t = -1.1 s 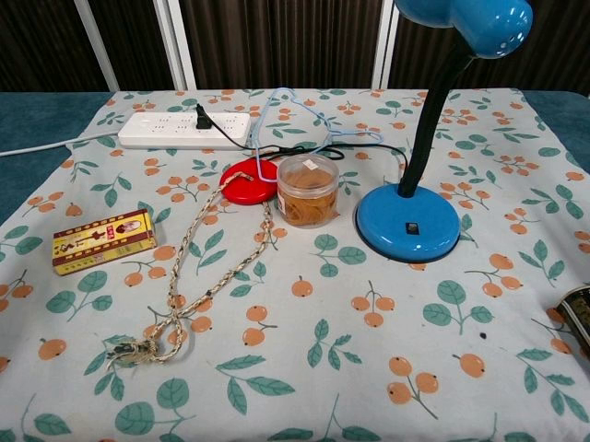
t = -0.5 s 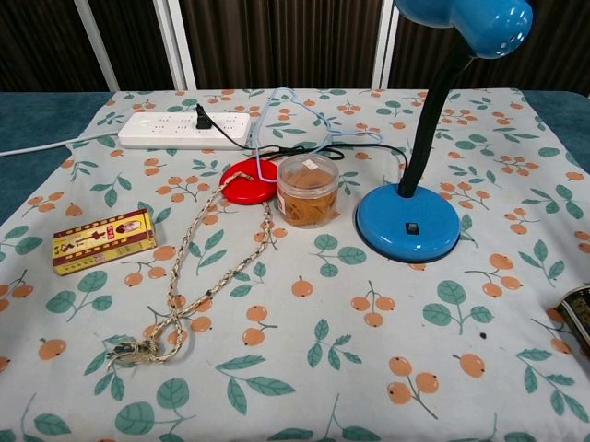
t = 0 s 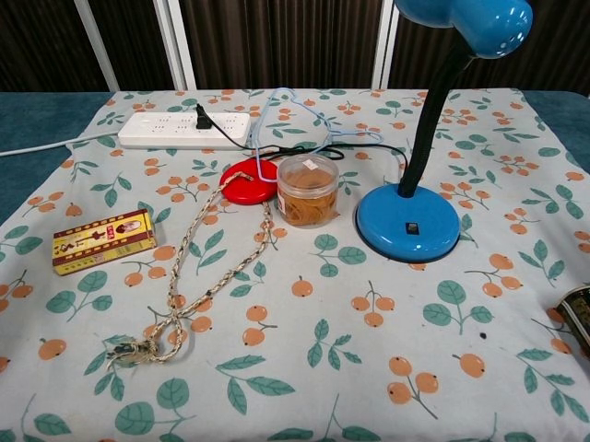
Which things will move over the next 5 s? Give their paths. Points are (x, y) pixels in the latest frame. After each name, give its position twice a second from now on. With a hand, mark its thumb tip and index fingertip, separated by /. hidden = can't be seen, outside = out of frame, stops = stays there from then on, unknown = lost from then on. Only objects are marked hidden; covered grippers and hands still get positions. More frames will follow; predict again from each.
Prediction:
five-fingered robot hand: outside (588, 221)/(551, 167) (532, 232)/(483, 186) (477, 246)/(420, 207) (464, 255)/(410, 219) (463, 258)/(410, 227) (461, 259)/(410, 228) (457, 260)/(407, 227) (456, 254)/(408, 223) (482, 228)/(437, 176) outside

